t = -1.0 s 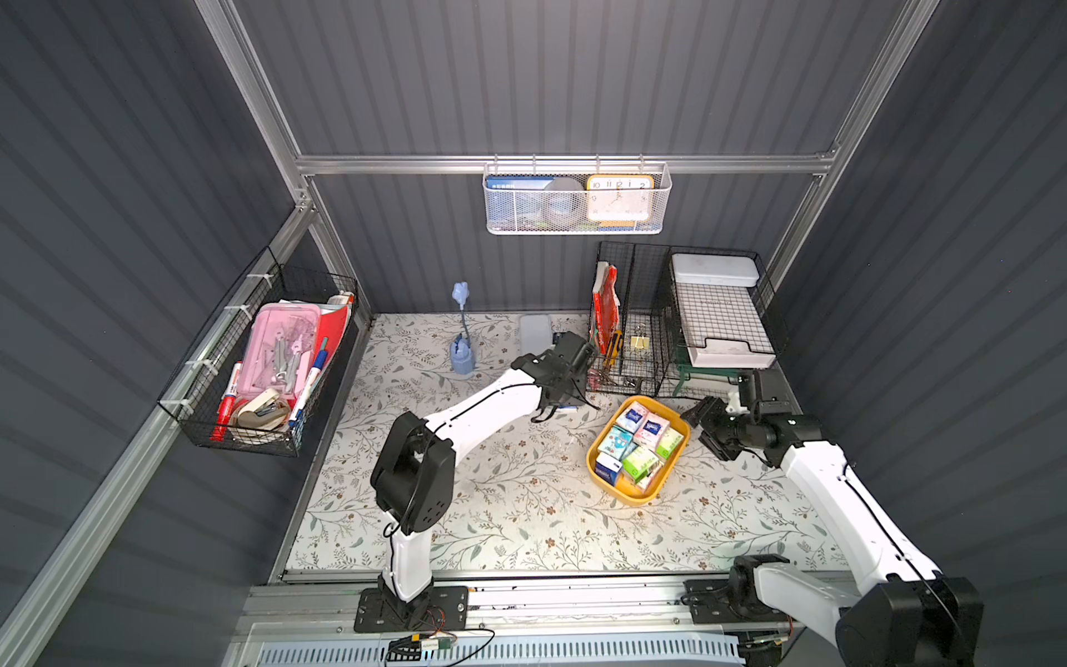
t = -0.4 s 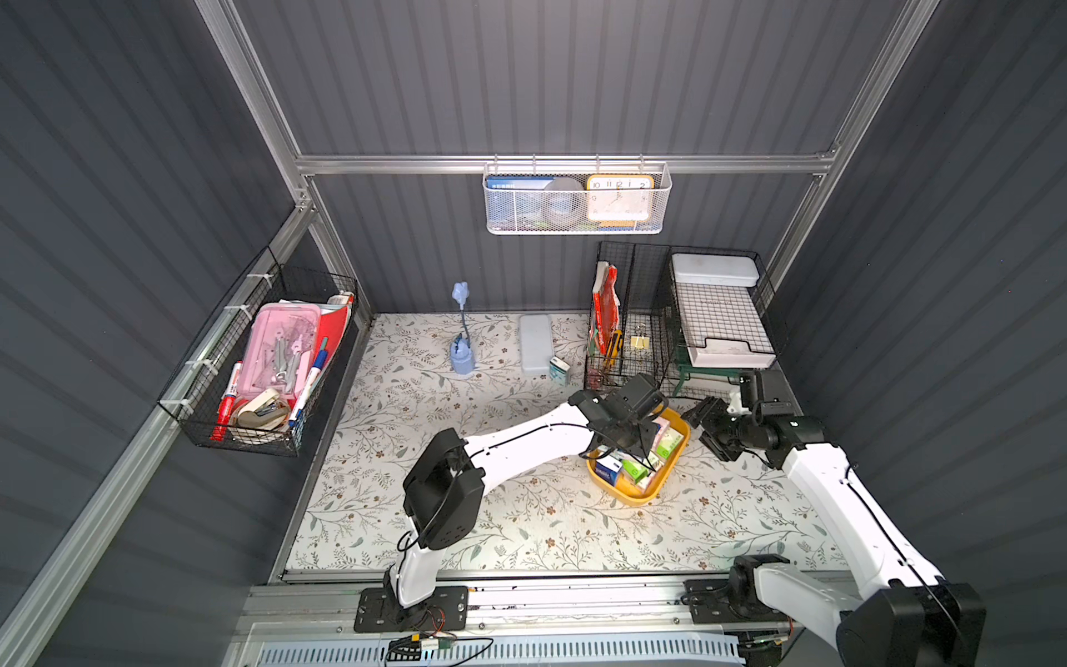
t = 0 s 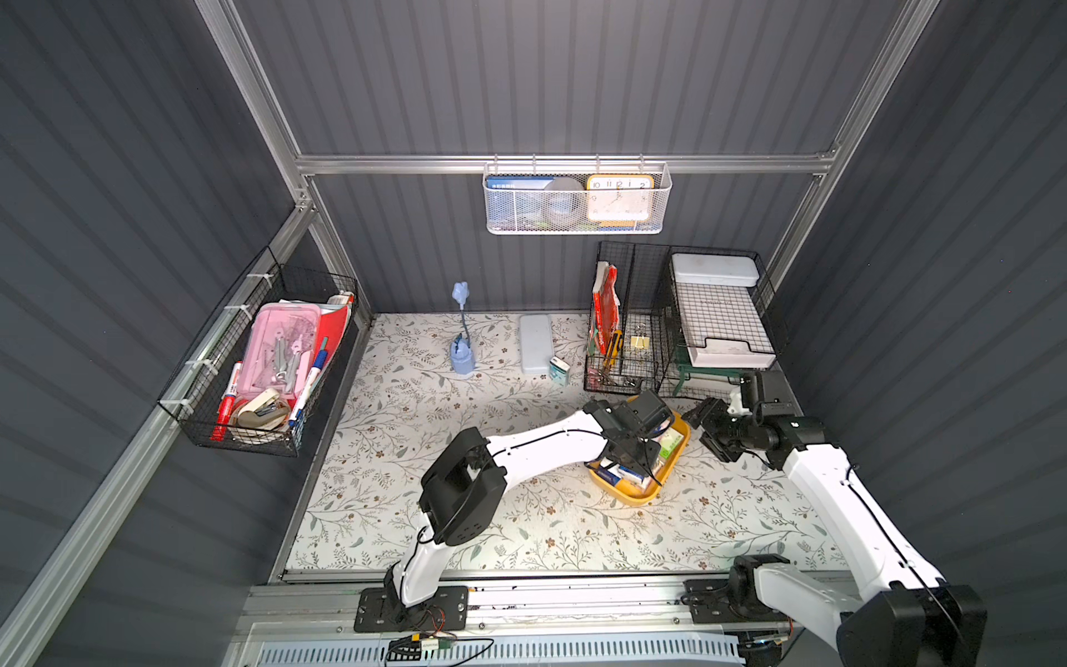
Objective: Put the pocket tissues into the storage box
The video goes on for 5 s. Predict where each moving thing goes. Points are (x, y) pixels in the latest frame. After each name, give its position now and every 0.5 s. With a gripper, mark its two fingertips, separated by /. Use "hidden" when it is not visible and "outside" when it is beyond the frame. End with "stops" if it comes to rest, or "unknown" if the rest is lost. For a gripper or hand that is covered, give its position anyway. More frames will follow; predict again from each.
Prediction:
teal tissue pack: (558, 369) (558, 369) (558, 369) hidden (558, 374) (558, 375) hidden hidden (587, 393) (623, 431) (619, 447)
robot's left gripper: (632, 455)/(651, 464) (627, 453)/(661, 469) (609, 405)/(644, 415) (544, 365)/(580, 363) (534, 379)/(561, 363) (545, 380)/(566, 360) (555, 376)/(560, 371) (543, 376)/(550, 371) (586, 396)/(593, 390) (624, 427)/(633, 424) (612, 448)/(620, 449)

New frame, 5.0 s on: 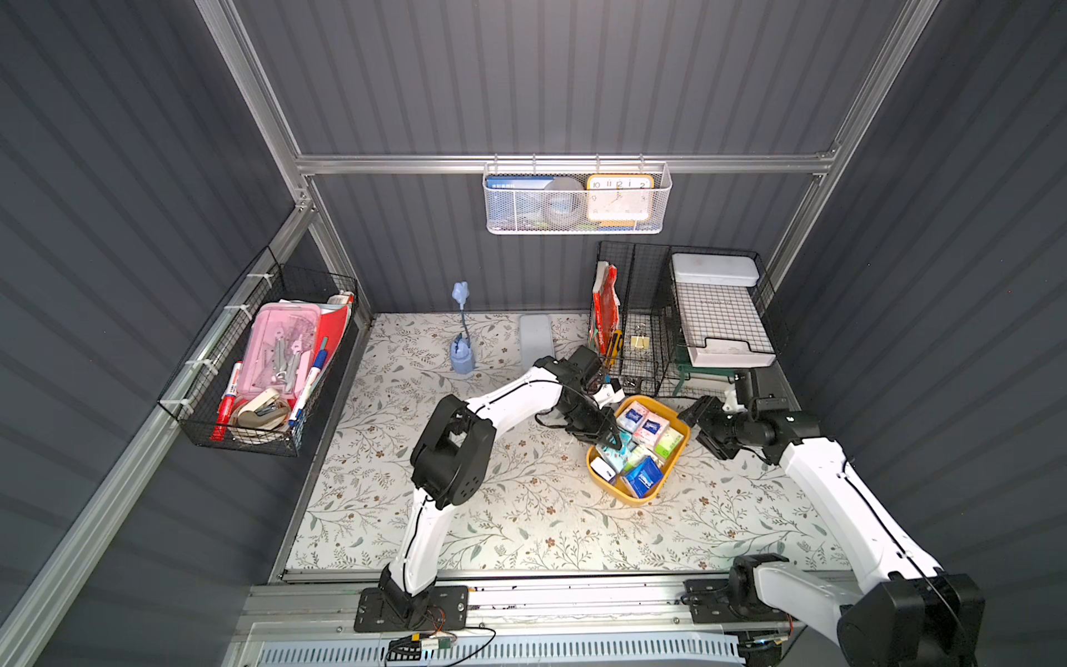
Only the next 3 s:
yellow storage box: (638, 450) (636, 449) (622, 444) stops
blue tissue pack: (644, 477) (639, 476) (615, 469) (611, 465) stops
teal tissue pack: (619, 447) (616, 445) (603, 437) (599, 432) stops
robot's left gripper: (612, 448)/(620, 449) (614, 443)/(627, 444) (596, 424)/(627, 433) (578, 398)/(613, 412) (542, 379)/(582, 394) (444, 394)/(484, 397) (420, 406)/(459, 405)
robot's right gripper: (680, 415)/(698, 433) (680, 415)/(698, 434) (681, 415)/(699, 433) (681, 415)/(700, 434) (699, 410)/(726, 423) (690, 414)/(721, 416) (685, 395)/(725, 399)

